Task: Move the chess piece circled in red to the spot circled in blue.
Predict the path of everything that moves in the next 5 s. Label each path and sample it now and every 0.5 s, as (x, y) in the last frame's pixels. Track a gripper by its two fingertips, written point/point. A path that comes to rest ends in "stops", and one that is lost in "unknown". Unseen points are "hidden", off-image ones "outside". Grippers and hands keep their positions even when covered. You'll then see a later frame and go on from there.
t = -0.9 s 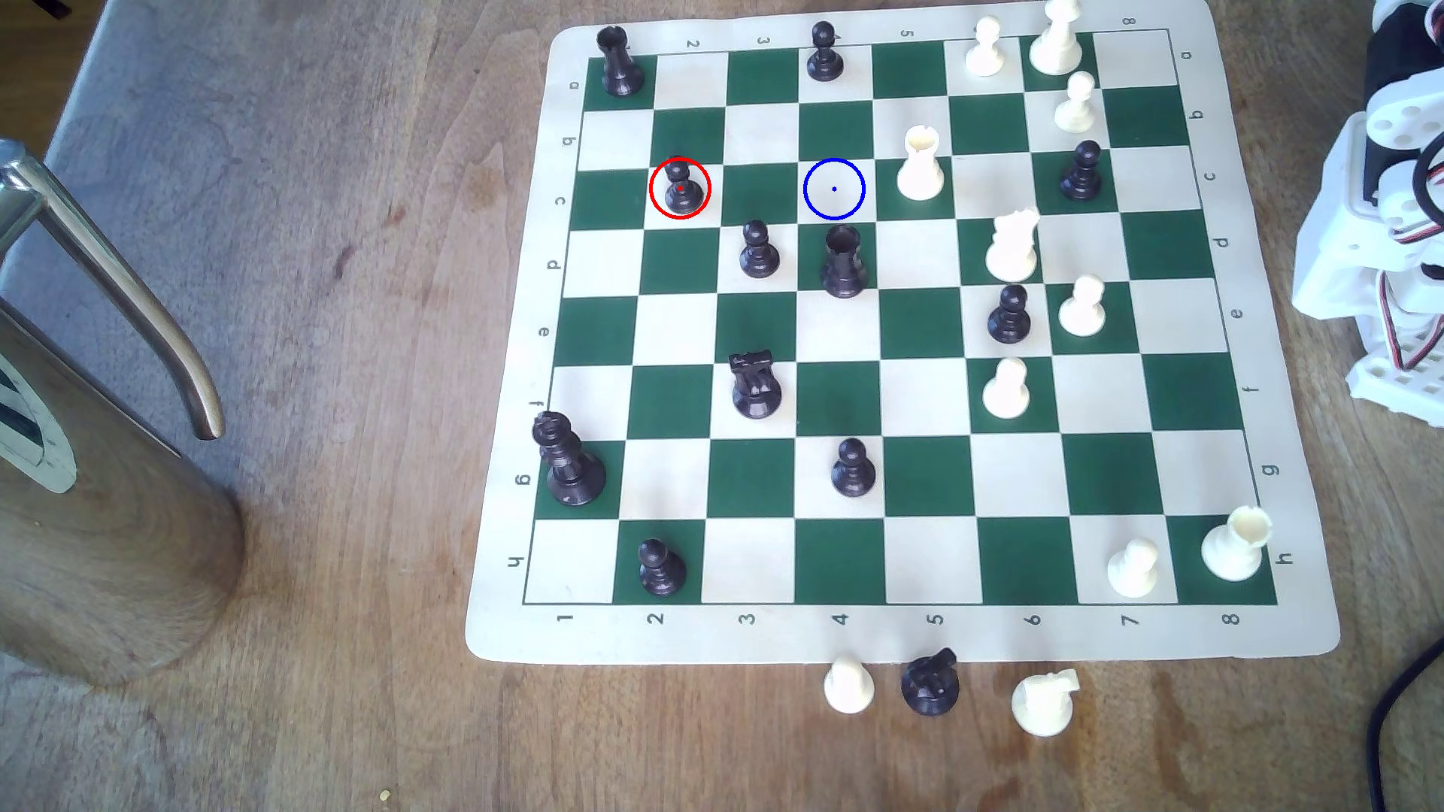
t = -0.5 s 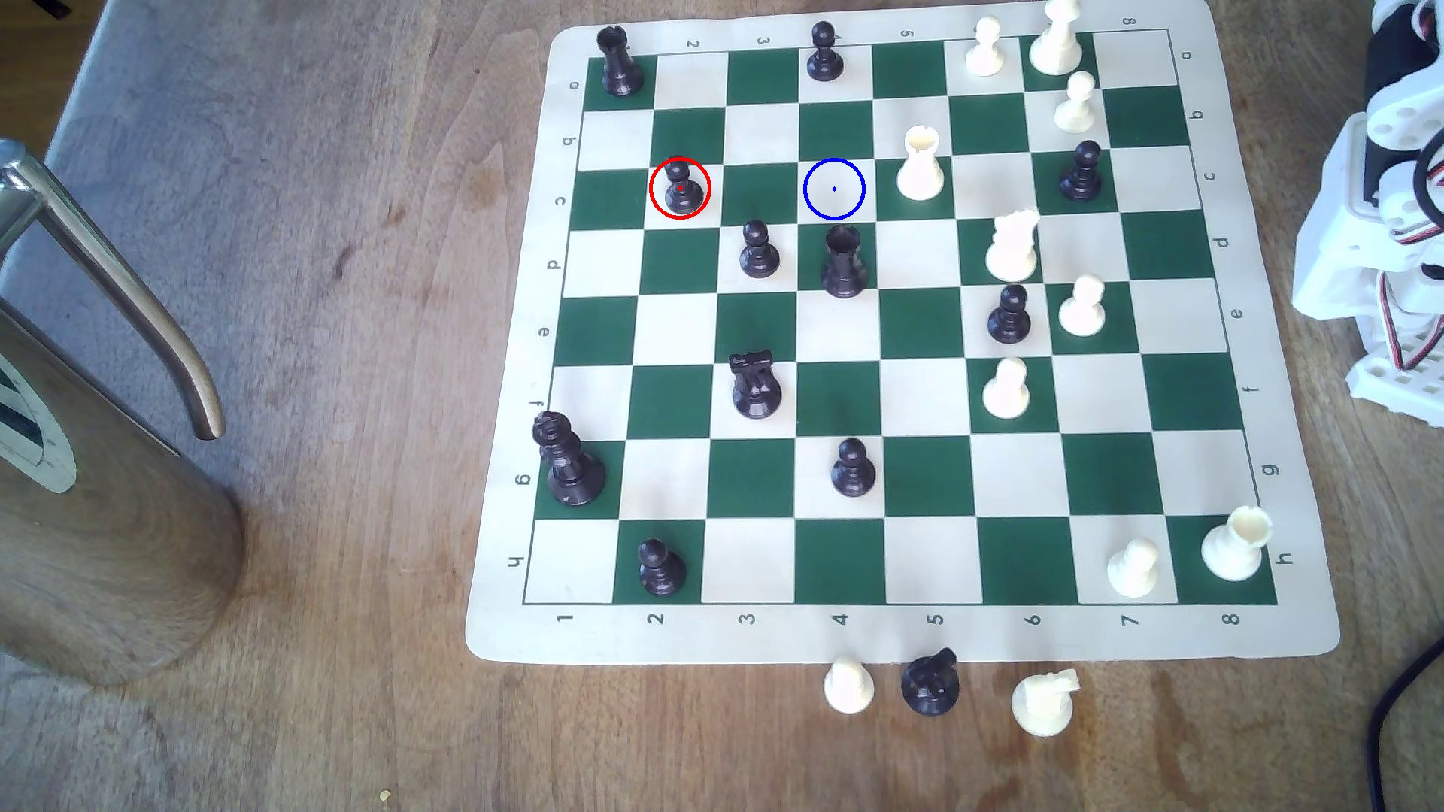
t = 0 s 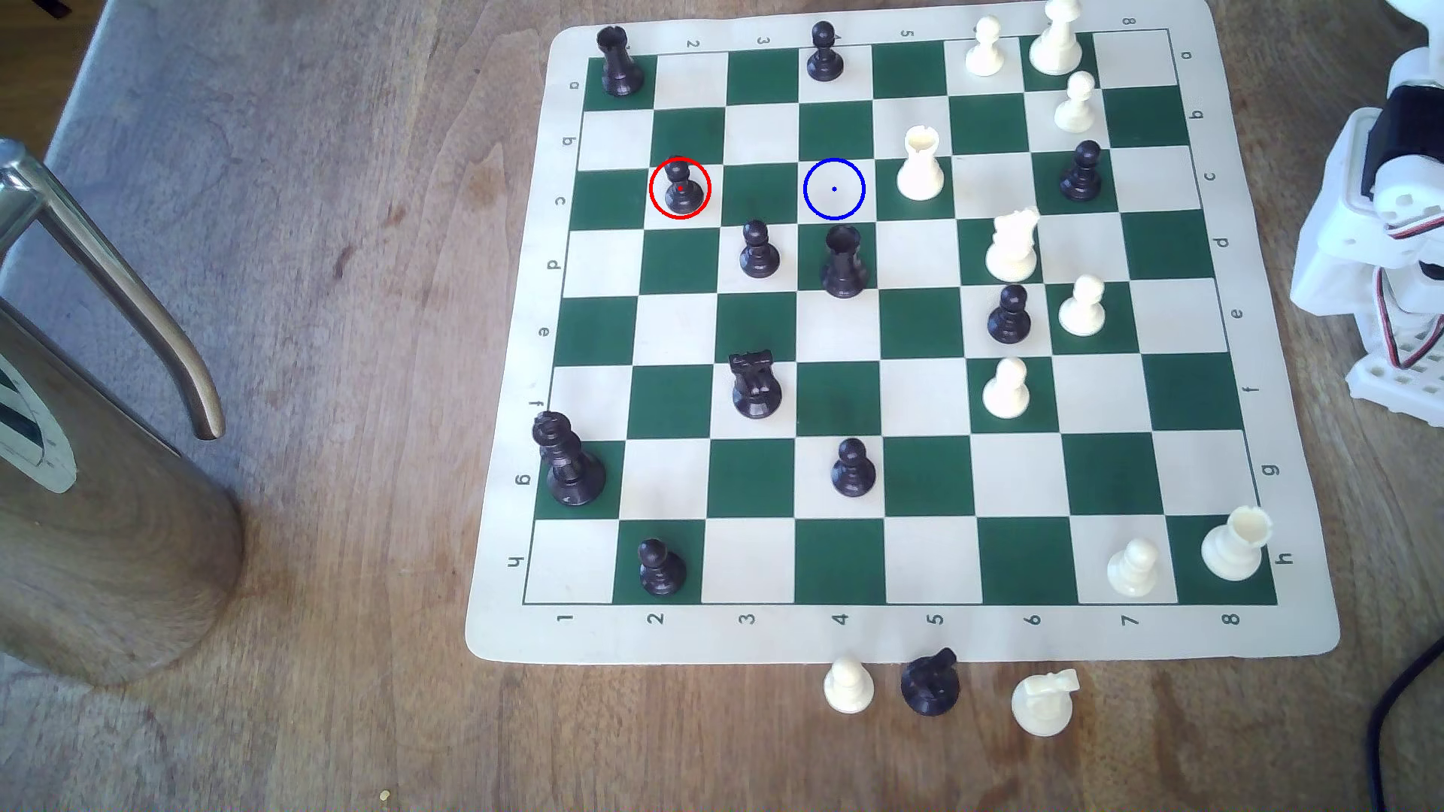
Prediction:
gripper: outside outside (728, 21)/(711, 71) (710, 85)/(689, 125) (687, 104)/(662, 140) (676, 137)/(652, 174) (688, 163)/(665, 200) (691, 172)/(671, 204) (685, 180)/(668, 207) (669, 180)/(657, 199) (675, 181)/(672, 186)

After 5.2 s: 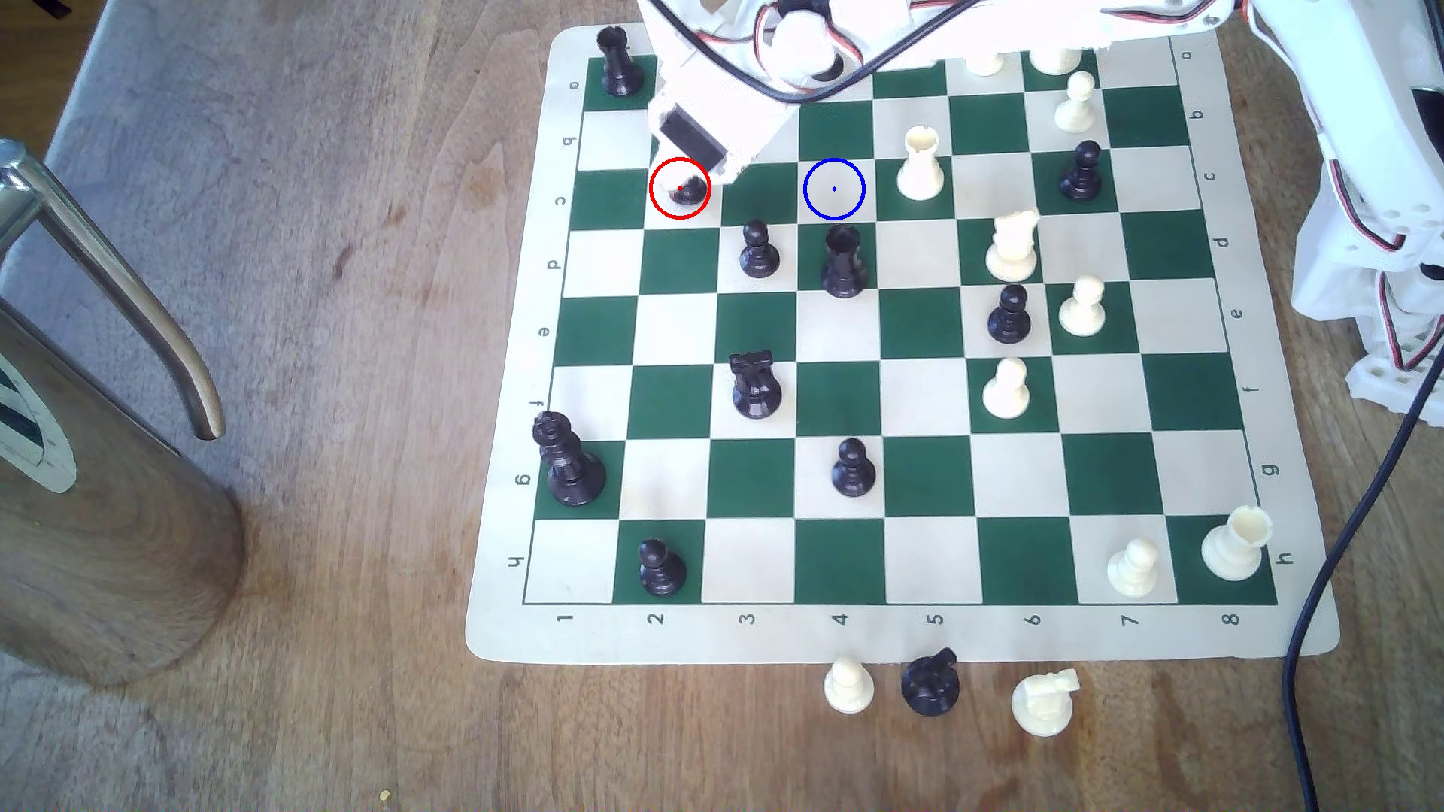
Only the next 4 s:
black pawn: (686, 180) (708, 113) (750, 135) (791, 158) (833, 180) (841, 184) stops
gripper: (675, 173)/(672, 177) (702, 104)/(698, 109) (769, 136)/(766, 140) (805, 144)/(802, 149) (812, 172)/(809, 177) (819, 177)/(817, 182) (820, 173)/(804, 203) (826, 162)/(805, 198) (831, 147)/(810, 184)

